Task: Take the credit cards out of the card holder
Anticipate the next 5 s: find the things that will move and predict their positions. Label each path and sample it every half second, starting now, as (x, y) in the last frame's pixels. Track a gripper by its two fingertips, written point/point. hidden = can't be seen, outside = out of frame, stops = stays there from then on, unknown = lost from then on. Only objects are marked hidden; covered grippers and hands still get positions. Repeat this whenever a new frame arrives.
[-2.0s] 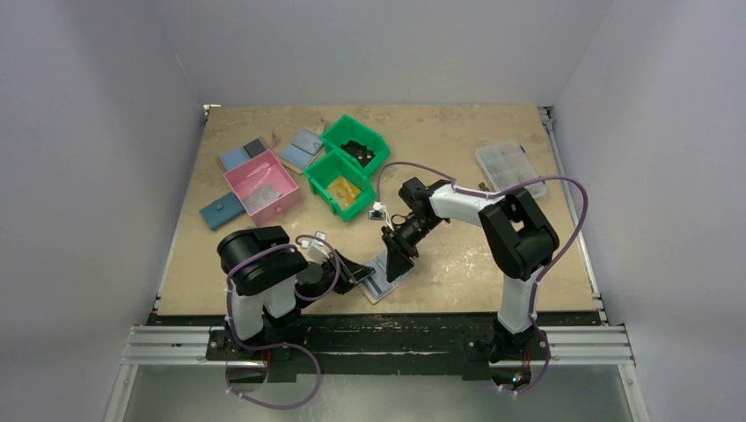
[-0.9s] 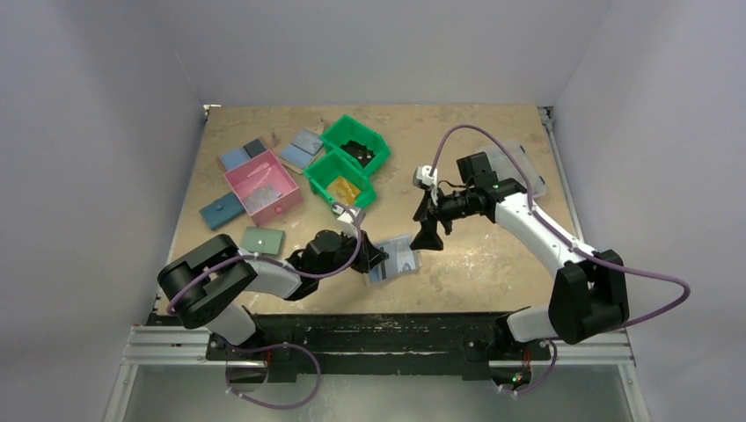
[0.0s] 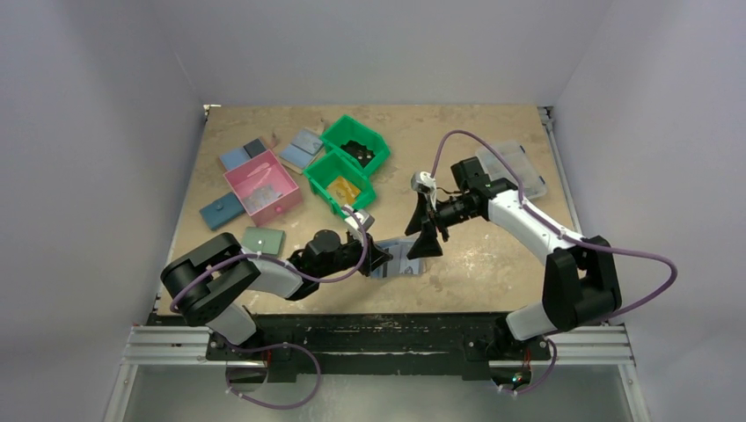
open card holder with blue pocket: (395, 259) (394, 259) (393, 259) (393, 260) (393, 261) (393, 262) (393, 263) (392, 264) (389, 266) (384, 273) (379, 277)
robot's left gripper: (391, 254)/(391, 255) (389, 256)/(389, 257) (392, 254)/(393, 255) (393, 255)/(394, 256) (393, 256)/(394, 257) (389, 253)/(392, 257) (387, 256)/(389, 258) (385, 257)/(386, 258) (382, 258)/(382, 259) (375, 262)/(376, 263) (368, 262)/(370, 262)
robot's right gripper: (407, 255)/(405, 233) (405, 256)/(403, 243) (403, 259)/(402, 248) (402, 259)/(401, 250) (401, 256)/(401, 256) (402, 257)/(402, 257) (402, 257)/(402, 257) (402, 257)/(402, 257) (400, 258)/(400, 258) (405, 258)/(405, 258) (406, 258)/(406, 258)

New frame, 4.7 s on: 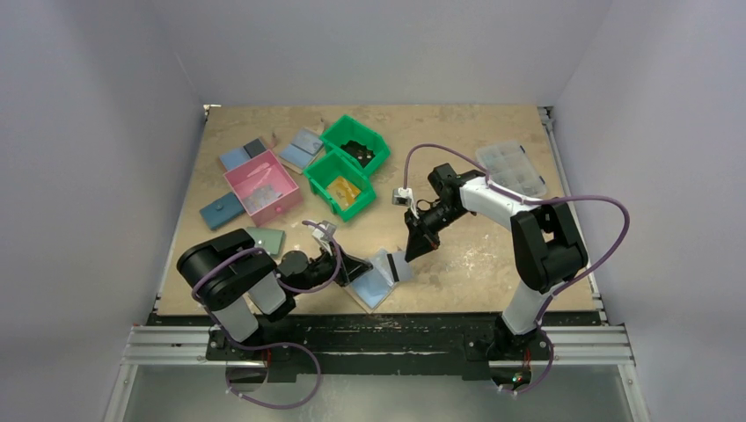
silver credit card with black stripe: (399, 266) (399, 265) (399, 263) (391, 238) (389, 225) (384, 228) (379, 225) (352, 209) (308, 181) (274, 171) (268, 178)
robot's left gripper: (371, 264)/(372, 264) (363, 263)/(365, 264) (330, 251)/(350, 253) (324, 226)/(344, 218) (344, 232)/(352, 211) (368, 237)/(374, 213) (380, 229)/(380, 227) (357, 221)/(358, 220) (320, 184)/(321, 184) (271, 171)/(272, 170) (271, 189)/(272, 188)
robot's right gripper: (406, 258)/(406, 258) (406, 258)/(406, 258) (406, 255)/(406, 255) (399, 237)/(399, 237) (396, 217)/(396, 217) (394, 227)/(394, 226) (390, 228)/(389, 227) (406, 250)/(396, 212) (417, 245)/(414, 206) stops

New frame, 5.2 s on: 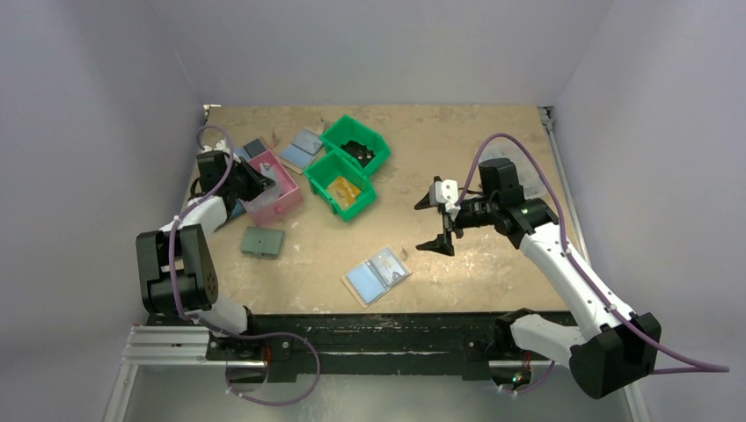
robot's left gripper: (272, 184)/(273, 183) (267, 188)/(276, 180) (230, 172)/(256, 154) (302, 222)/(318, 211) (346, 260)/(353, 257) (366, 267)/(371, 265) (367, 266)/(372, 263) (367, 271)/(373, 268) (375, 272)/(380, 268) (375, 274)/(375, 273) (370, 275)/(371, 275)
robot's right gripper: (417, 246)/(415, 208) (416, 246)/(415, 208) (416, 247)/(414, 210) (411, 250)/(410, 223) (398, 261)/(397, 249) (395, 260)/(395, 259) (395, 257)/(395, 256) (393, 260)/(393, 259) (392, 260)/(392, 259) stops

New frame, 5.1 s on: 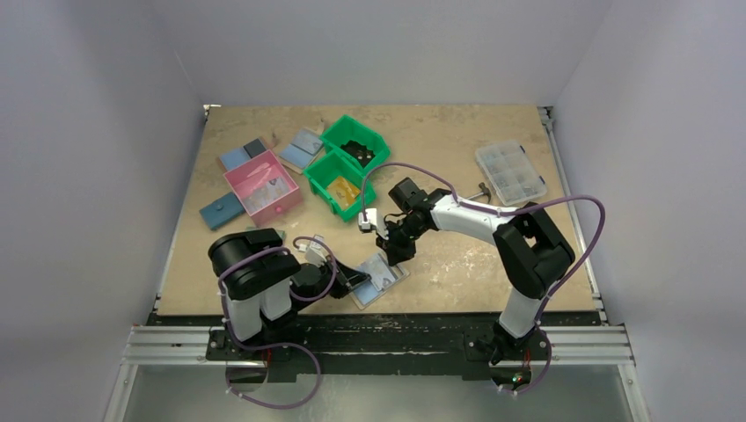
grey patterned credit card: (380, 274) (380, 274) (380, 274) (379, 274) (372, 274) (365, 273) (358, 273) (362, 266) (369, 258) (381, 258) (393, 265)
robot's left gripper: (369, 276)/(370, 275) (370, 282)/(373, 279) (371, 281)/(374, 277) (371, 280)/(372, 279) (372, 279)/(372, 279) (368, 276)/(369, 275) (353, 272)/(354, 272) (345, 276)/(346, 276) (357, 260)/(358, 261) (380, 263)/(381, 264) (387, 265)/(388, 267)
robot's right gripper: (389, 264)/(389, 262) (389, 265)/(389, 262) (389, 264)/(389, 263) (389, 264)/(389, 263) (391, 262)/(391, 261) (391, 262)/(391, 260) (391, 261)/(391, 260) (394, 264)/(394, 255) (398, 270)/(392, 251) (405, 260)/(398, 237) (403, 258)/(399, 248)

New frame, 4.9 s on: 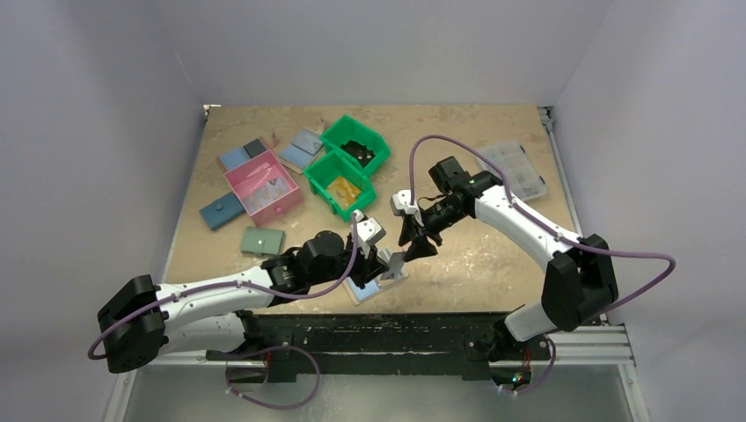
grey patterned credit card: (393, 265) (394, 267) (393, 272) (394, 271) (395, 271) (394, 269) (387, 261) (373, 245) (362, 231) (340, 204) (300, 186)
robot's left gripper: (387, 266)/(388, 267) (373, 250)/(389, 268) (356, 250)/(377, 268) (367, 256)/(386, 277) (380, 258)/(392, 275) (397, 269)/(398, 271) (381, 258)/(382, 259) (372, 247)/(373, 248) (360, 229)/(361, 229) (338, 205)/(339, 205) (294, 175)/(295, 174)
robot's right gripper: (404, 260)/(399, 245) (402, 261)/(401, 260) (402, 263)/(402, 263) (403, 264)/(402, 264) (403, 265)/(403, 264) (406, 268)/(402, 260) (417, 252)/(411, 226) (428, 239)/(427, 210) (432, 236)/(432, 206) (437, 242)/(441, 207) (441, 234)/(448, 199)

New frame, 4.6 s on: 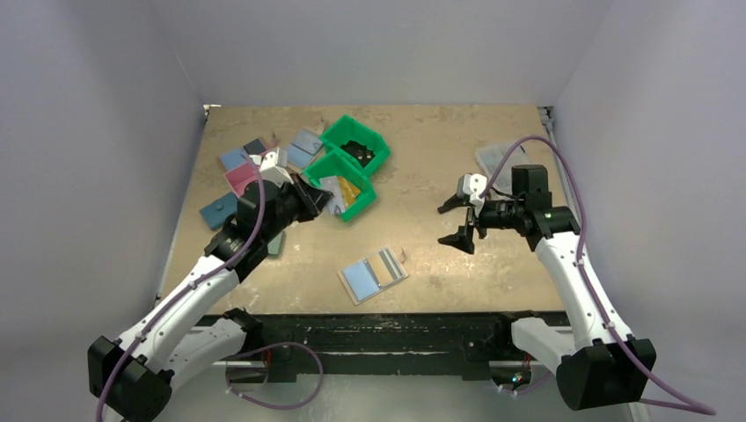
open card holder with blue pocket: (373, 276) (373, 276) (373, 276) (373, 276) (373, 276) (373, 276) (373, 276) (373, 276) (373, 276) (393, 256) (413, 190)
grey patterned credit card: (332, 195) (288, 183) (270, 182) (269, 186) (268, 187) hidden hidden hidden hidden hidden hidden
robot's left gripper: (329, 194)/(331, 194) (283, 177)/(284, 176) (263, 172)/(264, 171) (241, 181)/(259, 164) (254, 179)/(274, 165) (283, 201)/(302, 196) (280, 204)/(301, 200) (276, 204)/(298, 200) stops
robot's right gripper: (439, 239)/(444, 204) (441, 233)/(449, 199) (440, 234)/(448, 200) (440, 234)/(448, 201) (441, 236)/(449, 203) (440, 250)/(441, 217) (423, 266)/(419, 234) (410, 255)/(412, 228) (403, 260)/(403, 244) (403, 238)/(403, 237) (430, 147)/(431, 147)

